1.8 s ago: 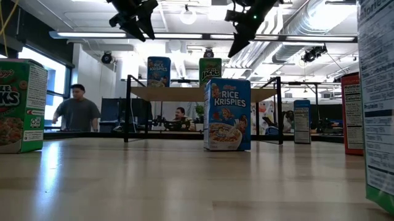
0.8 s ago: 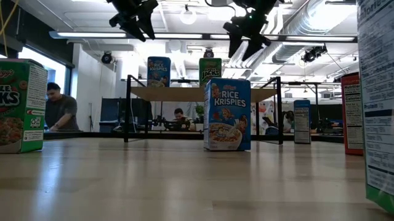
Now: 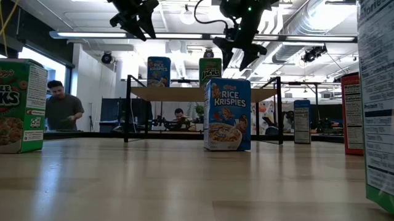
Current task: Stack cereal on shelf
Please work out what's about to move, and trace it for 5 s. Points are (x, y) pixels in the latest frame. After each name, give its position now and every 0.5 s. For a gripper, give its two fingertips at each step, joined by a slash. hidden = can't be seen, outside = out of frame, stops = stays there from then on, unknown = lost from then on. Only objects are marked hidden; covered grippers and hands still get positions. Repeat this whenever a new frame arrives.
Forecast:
robot's left gripper: (146, 40)/(154, 38) (146, 40)/(154, 38) (146, 40)/(154, 38) (144, 37)/(152, 36) (143, 25)/(150, 22) (141, 21)/(149, 15) (144, 14)/(152, 3) (146, 6)/outside stops
robot's right gripper: (224, 69)/(239, 71) (220, 69)/(235, 72) (222, 63)/(237, 65) (230, 43)/(243, 45) (241, 27)/(250, 34) outside/(244, 16) outside (353, 5)/(323, 24) (372, 42)/(332, 52) (368, 47)/(326, 56) (369, 67)/(328, 74)

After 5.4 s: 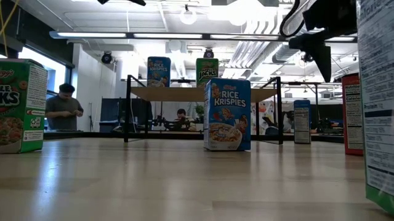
red Froot Loops cereal box: (363, 114) (363, 114) (363, 114) (363, 114) (360, 112) (349, 100) (335, 88) (309, 74) (275, 55) (241, 42) (236, 45)
robot's left gripper: (146, 5)/outside (146, 5)/outside (146, 5)/outside (146, 5)/outside (145, 6)/outside (141, 14)/(151, 7) (138, 20)/(148, 14) (135, 23)/(145, 19) stops
robot's right gripper: (370, 78)/(329, 83) (370, 74)/(329, 80) (380, 84)/(336, 87) (375, 88)/(339, 90) (377, 87)/(347, 90) (362, 68)/(338, 72) (343, 59)/(324, 64) (327, 58)/(316, 63) (280, 33)/(278, 38) (249, 26)/(251, 30) (242, 31)/(244, 32)

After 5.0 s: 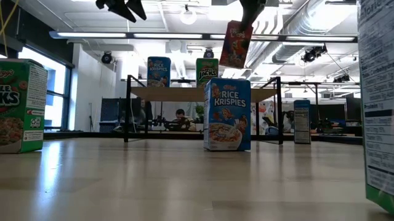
red Froot Loops cereal box: (236, 45) (245, 54) (249, 62) (247, 68) (247, 68) (247, 69) (249, 72) stops
robot's right gripper: (242, 31)/(244, 32) (254, 41)/(255, 40) (252, 51)/(252, 51) (248, 54)/(248, 54) (249, 55)/(249, 55) (249, 55)/(249, 55) (251, 60)/(250, 60) stops

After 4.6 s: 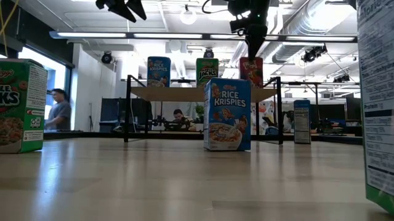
robot's left gripper: (136, 21)/(145, 19) (136, 21)/(145, 19) (136, 21)/(145, 19) (136, 21)/(145, 19) (137, 21)/(146, 19) (138, 21)/(147, 18) (149, 15)/(155, 8) outside outside outside outside
robot's right gripper: (250, 61)/(250, 61) (250, 61)/(250, 60) (246, 51)/(247, 51) (245, 37)/(247, 37) (242, 20)/(245, 24) outside/(239, 10) outside outside (247, 20)/(239, 33) (244, 60)/(236, 69) (241, 78)/(234, 83)

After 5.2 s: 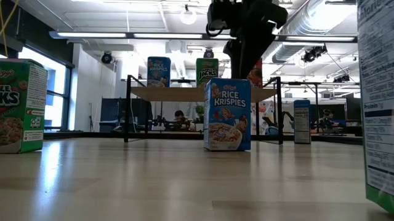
blue Rice Krispies cereal box: (227, 114) (228, 114) (229, 114) (222, 100) (203, 60) (190, 33) (190, 29) (189, 26) (191, 28) (185, 23) (183, 23)
robot's left gripper: outside outside outside outside outside outside (164, 3)/outside (175, 10)/outside (177, 17)/(179, 7) (182, 13)/(184, 3) (183, 11)/(185, 1)
robot's right gripper: (241, 77)/(234, 83) (240, 83)/(233, 87) (240, 88)/(234, 92) (238, 81)/(234, 84) (217, 35)/(215, 42) (210, 14)/(209, 20) (207, 8)/(207, 15) (206, 9)/(207, 15) (206, 8)/(206, 14) (201, 3)/(201, 9) (201, 2)/(201, 9)

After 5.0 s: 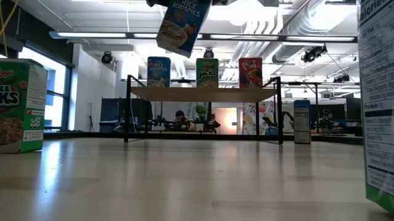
blue Rice Krispies cereal box: (183, 23) (183, 23) (180, 20) (175, 16) (170, 12) (157, 1) (162, 10) (159, 28) (156, 44) (156, 54) (155, 61)
robot's left gripper: (183, 11)/(185, 1) (183, 11)/(184, 3) (183, 10)/(184, 3) (181, 9)/(181, 2) outside outside (157, 1)/outside (156, 18)/(157, 12) (153, 35)/(153, 30) (151, 42)/(150, 37) (155, 52)/(154, 47)
robot's right gripper: (201, 2)/(201, 9) (201, 3)/(201, 10) (202, 3)/(201, 11) outside/(207, 6) outside outside outside outside stops

